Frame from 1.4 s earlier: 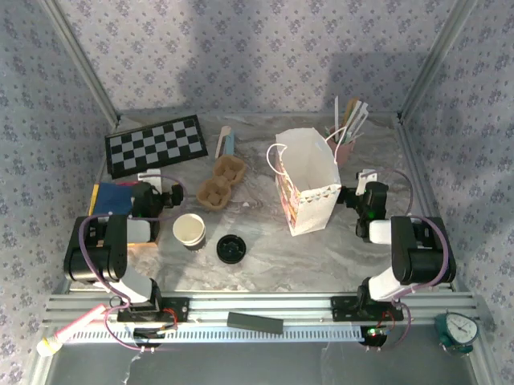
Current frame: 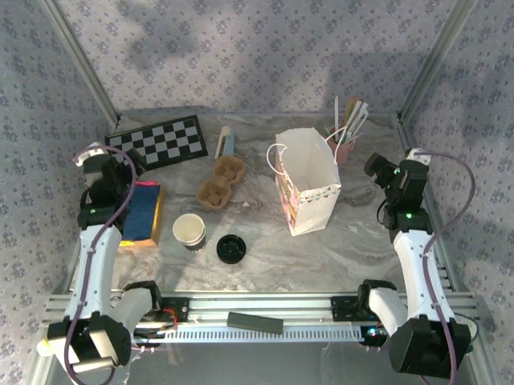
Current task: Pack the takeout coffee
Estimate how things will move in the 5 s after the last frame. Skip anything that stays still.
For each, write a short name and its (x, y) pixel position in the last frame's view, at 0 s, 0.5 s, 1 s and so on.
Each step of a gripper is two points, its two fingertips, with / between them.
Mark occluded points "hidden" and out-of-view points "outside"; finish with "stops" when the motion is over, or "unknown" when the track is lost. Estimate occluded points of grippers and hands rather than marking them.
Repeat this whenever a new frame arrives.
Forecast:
robot's left gripper: (105, 173)/(131, 155) (145, 198)/(171, 181) (155, 205)/(181, 190) (149, 215)/(174, 200) (146, 228)/(172, 212) (144, 232)/(170, 216) (144, 233)/(170, 217) (144, 234)/(170, 218) stops
robot's right gripper: (378, 157)/(405, 172) (309, 152)/(343, 152) (249, 183)/(282, 167) (221, 209)/(239, 197) (207, 211)/(213, 209) (202, 216)/(208, 214) (200, 219)/(208, 216) (200, 220)/(207, 218) (203, 221)/(205, 220) (204, 218)/(204, 218) (204, 210)/(204, 210)

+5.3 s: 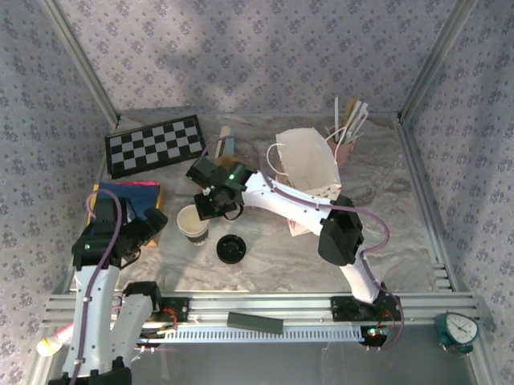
paper coffee cup: (194, 223) (196, 218) (197, 216) (196, 216) (195, 216) (194, 216) (194, 216) (197, 206) (220, 198) (246, 210) (248, 209)
robot's left gripper: (140, 243)/(161, 220) (165, 248)/(179, 224) (170, 249)/(181, 224) (169, 251)/(180, 226) (171, 245)/(180, 221) (173, 248)/(182, 223) (170, 255)/(180, 230) (159, 248)/(172, 222) (153, 235)/(168, 211) (163, 225)/(183, 205) (163, 225)/(185, 206)
robot's right gripper: (207, 213)/(207, 213) (214, 208)/(214, 208) (210, 209)/(210, 209) (209, 208)/(209, 208) (212, 208)/(212, 208) (209, 209)/(209, 209) (208, 208)/(208, 208) (212, 200)/(212, 200) (237, 183)/(237, 183) (261, 205)/(261, 205) (260, 203)/(260, 203)

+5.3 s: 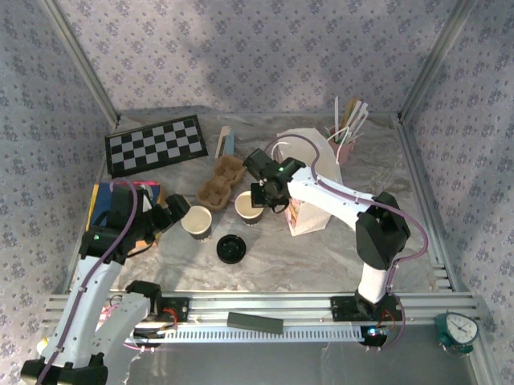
black plastic lid: (231, 249) (231, 249) (231, 249) (231, 249) (231, 249) (231, 249) (231, 249) (231, 249) (232, 249) (234, 249) (239, 207)
robot's left gripper: (164, 225)/(185, 206) (165, 225)/(187, 207) (170, 228)/(193, 211) (147, 244)/(170, 224) (144, 251)/(167, 231) (142, 255)/(166, 235) (142, 255)/(166, 235) (142, 255)/(166, 235) (142, 255)/(166, 235) (142, 255)/(166, 235) (154, 234)/(177, 214)
robot's right gripper: (263, 202)/(263, 202) (253, 204)/(263, 204) (237, 218)/(247, 215) (222, 248)/(230, 244) (217, 254)/(226, 249) (217, 256)/(225, 251) (219, 256)/(227, 251) (217, 257)/(225, 252) (221, 258)/(226, 255) (224, 253)/(224, 253) (227, 219)/(227, 219)

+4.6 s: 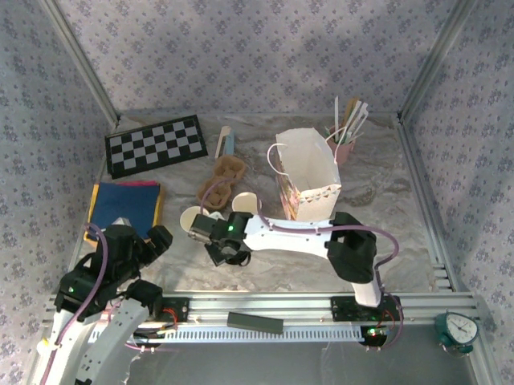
black plastic lid: (234, 249) (240, 197) (241, 153) (232, 134) (221, 130) (219, 123) (219, 120) (218, 123) (216, 125) stops
robot's left gripper: (143, 255)/(166, 234) (162, 222)/(182, 202) (189, 175)/(196, 152) (207, 153)/(202, 127) (221, 145)/(210, 120) (222, 141)/(210, 116) (214, 137)/(201, 112) (218, 139)/(206, 115) stops
robot's right gripper: (224, 250)/(224, 250) (228, 205)/(228, 205) (236, 150)/(236, 150) (226, 136)/(226, 136) (219, 134)/(219, 134) (215, 129)/(215, 129) (219, 123)/(219, 123) (216, 129)/(216, 129) (214, 131)/(214, 131) stops

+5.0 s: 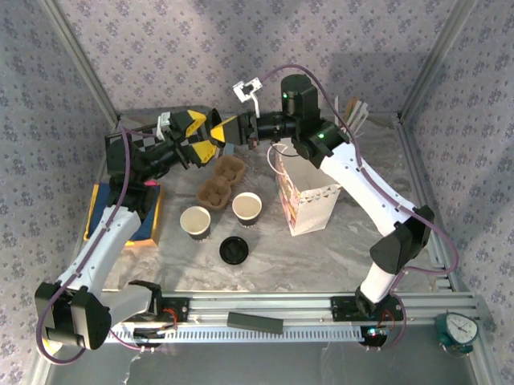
black plastic lid: (214, 128) (213, 129) (211, 130) (210, 135) (214, 153) (225, 178) (237, 192) (244, 197) (246, 201) stops
robot's left gripper: (216, 140)/(205, 118) (217, 140)/(206, 118) (216, 140)/(206, 119) (212, 146)/(205, 126) (207, 158)/(212, 140) (216, 184)/(232, 172) (224, 194)/(245, 189) (234, 196)/(256, 197) (234, 200)/(256, 203) stops
robot's right gripper: (213, 133)/(213, 133) (212, 134)/(212, 134) (211, 135)/(211, 135) (211, 138)/(214, 135) (237, 136)/(251, 131) (261, 153)/(282, 146) (275, 167)/(298, 159) (283, 180)/(307, 172) (284, 184)/(309, 177) stops

